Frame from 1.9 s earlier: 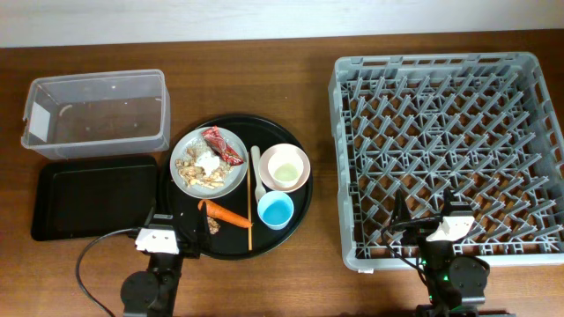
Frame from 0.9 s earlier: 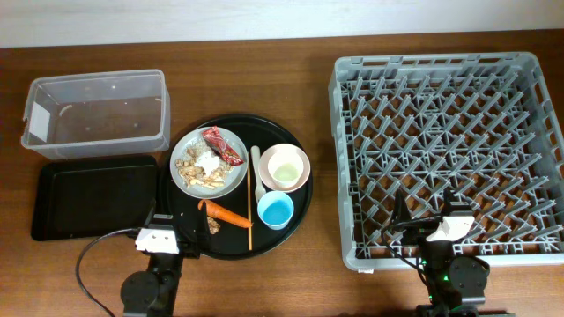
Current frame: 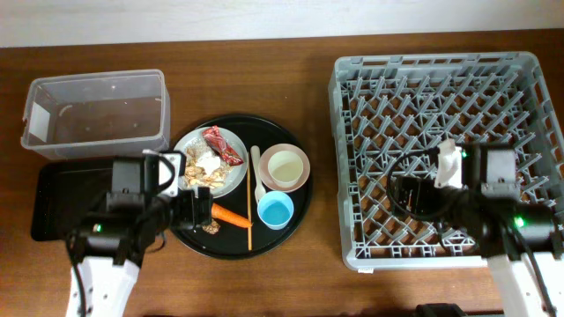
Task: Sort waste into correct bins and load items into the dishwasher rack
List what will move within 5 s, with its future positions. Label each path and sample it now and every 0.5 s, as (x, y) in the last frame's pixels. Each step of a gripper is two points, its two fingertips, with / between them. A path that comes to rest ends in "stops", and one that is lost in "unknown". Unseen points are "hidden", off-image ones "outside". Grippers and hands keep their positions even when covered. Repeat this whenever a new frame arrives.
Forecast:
crumpled white napkin: (208, 161) hidden hidden (159, 107) hidden (115, 136) hidden hidden (115, 136) stops
red wrapper: (222, 146) (222, 146) (222, 146) (222, 146) (222, 146) (227, 141) (180, 109) (137, 118) (134, 127) stops
robot's left gripper: (164, 203)/(210, 201) (192, 164)/(221, 161) (207, 167)/(208, 167) (134, 113)/(135, 112) (120, 118)/(144, 109) (214, 157)/(236, 151) (216, 139)/(216, 139) (101, 124)/(118, 113) (196, 137)/(218, 131) (244, 143)/(275, 150) (264, 163)/(284, 167)

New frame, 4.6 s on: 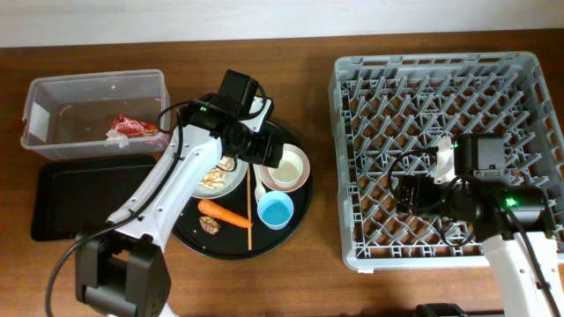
cream cup: (285, 167) (290, 168) (285, 129) (318, 132) (334, 141) (338, 142) (340, 142) (412, 167) (511, 194) (520, 207) (520, 207)
robot's left gripper: (241, 147)/(281, 156) (273, 166)/(282, 169) (271, 127)/(271, 127) (309, 124)/(309, 124) (327, 136)/(327, 136) (327, 135)/(327, 135) (324, 132)/(326, 134) (222, 142)/(230, 143) (217, 141)/(225, 142) (217, 141)/(225, 142) (174, 151)/(186, 150)
robot's right gripper: (396, 193)/(442, 198) (396, 194)/(442, 198) (392, 173)/(436, 177) (340, 165)/(351, 137) (340, 163)/(347, 138) (341, 161)/(346, 139) (342, 158)/(346, 143) (403, 168)/(427, 171) (520, 196)/(540, 215) (509, 181)/(538, 213) (327, 173)/(359, 163)

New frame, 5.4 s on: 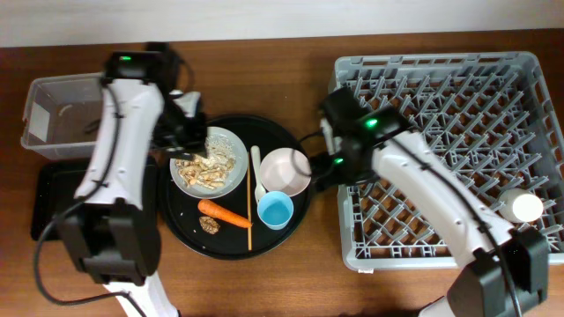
blue cup: (276, 210) (272, 192) (266, 120) (304, 120) (308, 127) (379, 146) (497, 170) (537, 174) (539, 177) (542, 182) hidden
pink bowl: (285, 173) (285, 170) (281, 160) stops
robot's left gripper: (194, 159)/(206, 156) (258, 210)/(258, 210) (253, 117)/(253, 117) (288, 119)/(288, 119) (296, 126)/(296, 126) (269, 141)/(274, 141) (228, 148)/(235, 149) stops
robot's right gripper: (317, 184)/(352, 177) (373, 172)/(411, 177) (341, 144)/(361, 143) (321, 139)/(317, 125) (321, 134)/(316, 120) (340, 148)/(351, 147) (513, 162)/(538, 176) (545, 163)/outside (531, 155)/(559, 188) (531, 147)/(558, 180) (397, 136)/(397, 136)

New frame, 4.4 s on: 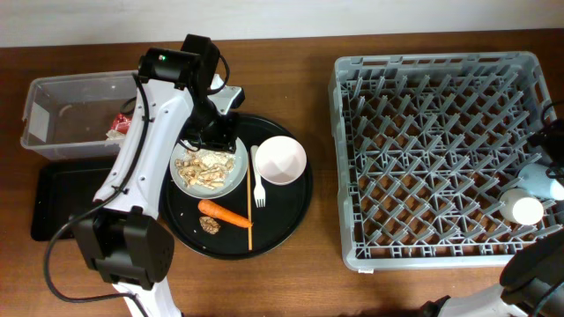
cream cup: (520, 207) (520, 207) (513, 205) (506, 201) (501, 188) (500, 191) (493, 200) stops
blue cup: (542, 182) hidden hidden (527, 174) (518, 160) (517, 163) (515, 173) stops
pink bowl: (281, 160) (281, 160) (281, 160) (281, 160) (281, 160) (281, 160) (281, 160) (281, 160) (281, 161) (282, 161) (287, 151)
grey dishwasher rack: (449, 160) (449, 160) (442, 159) (434, 158) (425, 158) stops
robot's left gripper: (227, 150)/(234, 151) (227, 150)/(235, 151) (227, 150)/(235, 151) (227, 150)/(235, 151) (225, 148)/(237, 150) (225, 148)/(237, 150) (225, 148)/(237, 150) (226, 145)/(245, 146) (252, 159)/(266, 161) (257, 165)/(257, 165) (266, 148)/(266, 148)
robot's right gripper: (533, 144)/(560, 177) (431, 135)/(436, 137) (345, 143)/(345, 143) (323, 119)/(324, 119) (329, 131)/(348, 130) (358, 212)/(365, 211) (333, 219)/(340, 218) (336, 200)/(355, 195) (341, 201)/(361, 196) (341, 201)/(361, 196) (323, 162)/(349, 155)

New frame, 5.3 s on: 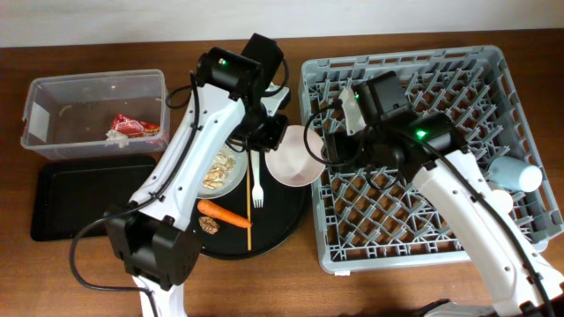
pink bowl: (296, 156) (304, 158) (417, 123) (489, 104) (476, 114) (480, 111) (484, 104) (493, 101) (490, 101) (494, 101) (501, 100)
robot's left gripper: (269, 150)/(269, 150) (277, 153)/(277, 153) (212, 130)/(217, 130) stops
robot's right gripper: (324, 154)/(346, 150) (331, 159)/(332, 159) (461, 97)/(461, 97) (488, 115)/(489, 115) (472, 129)/(472, 129) (498, 106)/(499, 107) (476, 121)/(481, 121) (440, 152)/(458, 152) (504, 110)/(518, 122) (513, 116)/(523, 126) (550, 102)/(550, 102)

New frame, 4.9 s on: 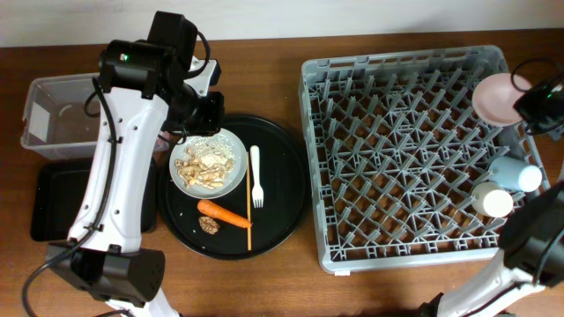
pink bowl: (501, 100) (493, 103) (463, 117) (459, 108) (456, 102) (461, 100) (542, 65) (471, 121) (467, 122) (467, 123) (445, 129)
robot's right gripper: (526, 116)/(526, 116) (494, 116)/(494, 116) (472, 130)/(472, 130) (458, 130)/(466, 132) (470, 103)/(488, 118) (485, 111)/(485, 111) (550, 70)/(550, 70) (476, 118)/(476, 118) (439, 134)/(473, 131) (479, 116)/(518, 130) (441, 117)/(481, 127)

